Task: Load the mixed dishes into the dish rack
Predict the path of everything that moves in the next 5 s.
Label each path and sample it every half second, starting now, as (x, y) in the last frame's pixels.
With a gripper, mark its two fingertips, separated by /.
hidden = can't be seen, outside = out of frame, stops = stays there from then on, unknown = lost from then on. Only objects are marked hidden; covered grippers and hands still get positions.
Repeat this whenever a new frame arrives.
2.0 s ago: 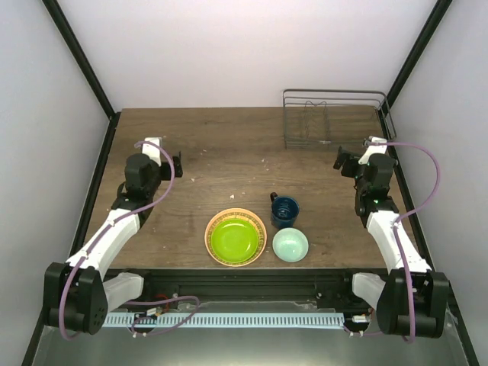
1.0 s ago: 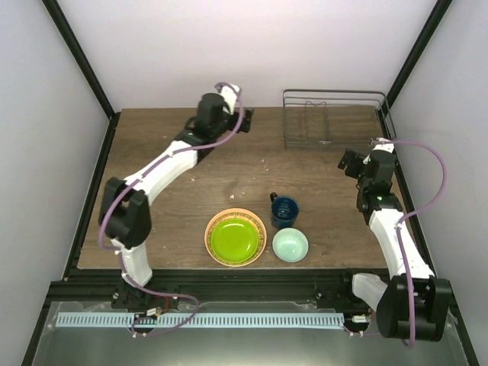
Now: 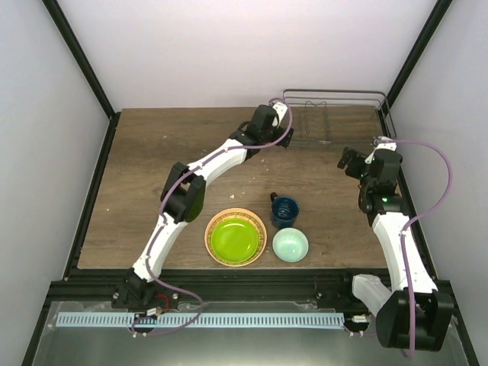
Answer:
wire dish rack: (335, 120) (335, 120) (335, 120) (335, 120) (329, 121) (329, 121) (329, 121) (327, 121) (320, 122) (307, 126) (285, 134)
robot's left gripper: (267, 118)/(289, 128) (263, 119)/(286, 128) (262, 122)/(285, 130) (259, 123)/(283, 130) (251, 126)/(275, 134) (239, 123)/(265, 132) (209, 111)/(238, 118) (201, 117)/(230, 123) (196, 120)/(225, 126) (192, 120)/(222, 126) (183, 122)/(213, 127)
robot's right gripper: (345, 148)/(373, 159) (345, 147)/(373, 157) (344, 147)/(372, 158) (343, 147)/(370, 158) (342, 120)/(369, 129) (328, 108)/(353, 114) (305, 110)/(328, 114) (303, 117)/(326, 122) (286, 125)/(309, 127) (273, 133)/(297, 134) (251, 148)/(275, 148)

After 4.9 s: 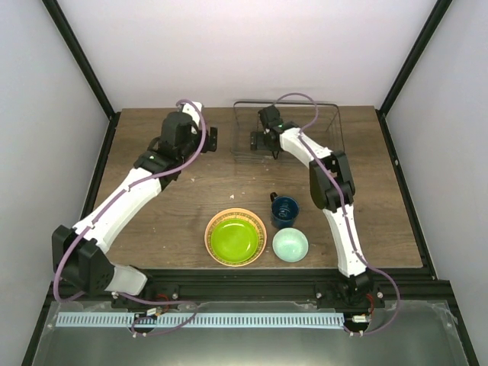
wire dish rack: (287, 132) (268, 148) (265, 150) stops
robot's left gripper: (184, 121)/(214, 127) (173, 125)/(205, 130) (169, 128)/(201, 133) (165, 132)/(197, 136) (166, 135)/(198, 140) (186, 167)/(214, 174) (238, 196)/(261, 210) (266, 199)/(287, 214) (274, 210)/(293, 232) (283, 210)/(298, 233) (286, 209)/(297, 227)
robot's right gripper: (254, 145)/(278, 145) (236, 159)/(261, 160) (232, 165)/(257, 167) (233, 163)/(259, 163) (237, 132)/(266, 130) (286, 158)/(318, 157) (300, 179)/(332, 181) (311, 181)/(344, 187) (313, 184)/(345, 190) (321, 181)/(353, 190) (335, 176)/(368, 189)

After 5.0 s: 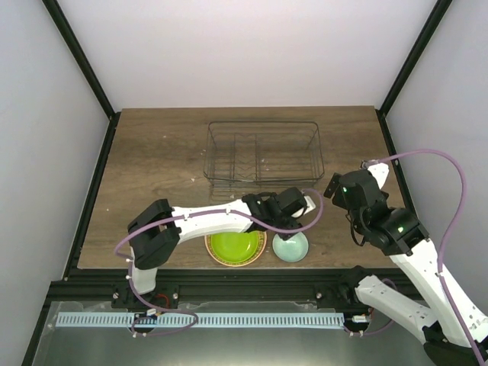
dark blue mug: hidden hidden hidden (279, 206) (266, 177) (243, 158) (235, 152) (237, 156) (237, 161) (238, 166) (242, 168)
robot's left gripper: (286, 209)/(297, 226) (282, 209)/(291, 222) (289, 214)/(289, 215) (282, 214)/(283, 215) (265, 177)/(266, 178) (228, 150)/(229, 150) (222, 143)/(222, 142) (226, 147)/(226, 147) (223, 155)/(223, 154) (223, 158)/(222, 158) (227, 159)/(227, 158)
robot's right gripper: (335, 176)/(368, 189) (334, 176)/(367, 189) (334, 176)/(367, 189) (328, 178)/(361, 189) (311, 175)/(341, 181) (285, 192)/(309, 188) (266, 202)/(281, 187) (256, 198)/(266, 181) (250, 190)/(257, 173) (245, 185)/(250, 170) (242, 184)/(244, 175)

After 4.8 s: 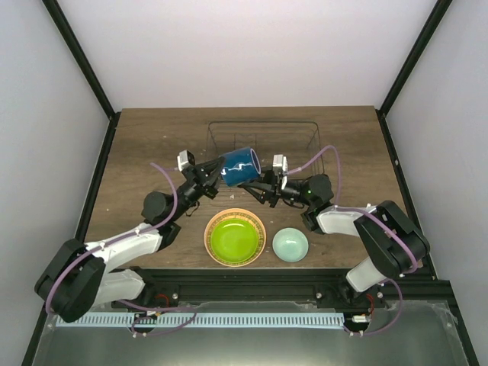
dark blue mug: (241, 167) (243, 169) (245, 169) (249, 162) (258, 148) (268, 121) (279, 131) hidden hidden hidden hidden
robot's left gripper: (226, 159)/(225, 158) (229, 161)/(228, 160) (232, 162)/(229, 159) (240, 168)/(228, 155) (229, 168)/(218, 155) (205, 163)/(210, 153) (204, 169)/(212, 158) (204, 176)/(212, 166) (197, 179)/(206, 170) stops
robot's right gripper: (243, 184)/(245, 172) (242, 185)/(242, 181) (244, 184)/(245, 181) (250, 176)/(251, 173) (259, 165)/(261, 163) (269, 131)/(272, 130) (280, 148)/(283, 148) (288, 153)/(291, 154) (290, 161)/(292, 162) (295, 159)/(298, 161) (288, 149)/(297, 153)

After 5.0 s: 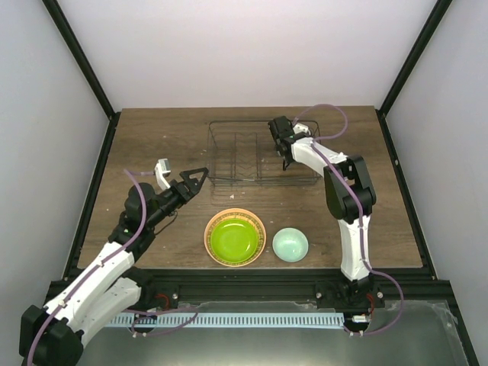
robot's left gripper: (198, 179)/(208, 170) (196, 178)/(206, 169) (195, 179)/(205, 171) (191, 178)/(204, 171) (201, 190)/(219, 189) (235, 201)/(256, 209) (263, 210)/(283, 224) (270, 222)/(285, 236) (277, 232)/(287, 242) (280, 237)/(284, 241) (284, 242)/(285, 242)
robot's right gripper: (288, 149)/(297, 153) (277, 150)/(288, 153) (272, 144)/(283, 148) (273, 150)/(284, 153) (270, 143)/(286, 146) (289, 151)/(320, 155) (316, 158)/(349, 165) (331, 164)/(366, 174) (336, 165)/(371, 176) stops

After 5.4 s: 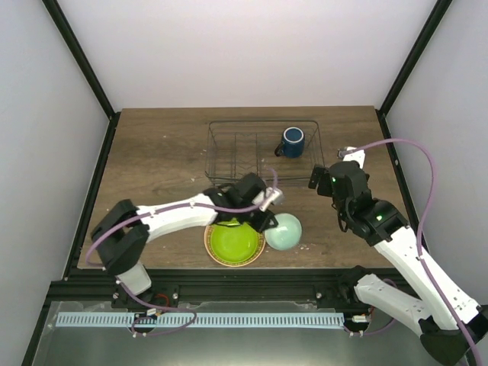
mint green bowl: (283, 232) (258, 206) (250, 197) (250, 197) (252, 199) (256, 201) (256, 198) (255, 196) stops
robot's left gripper: (276, 223)/(276, 224) (252, 201)/(252, 201) (248, 192)/(248, 192) (249, 192)/(249, 192) (252, 196)/(251, 196) (255, 198)/(254, 198) (255, 194)/(255, 194) (255, 193)/(255, 193) (255, 192)/(255, 192) (255, 191)/(255, 191) (259, 194)/(258, 194)
robot's right gripper: (316, 165)/(350, 171) (282, 177)/(307, 171) (269, 204)/(280, 183) (268, 216)/(272, 190) (264, 214)/(266, 190) (264, 213)/(264, 188) (264, 212)/(264, 188) (264, 207)/(264, 193) (264, 206)/(264, 192) stops

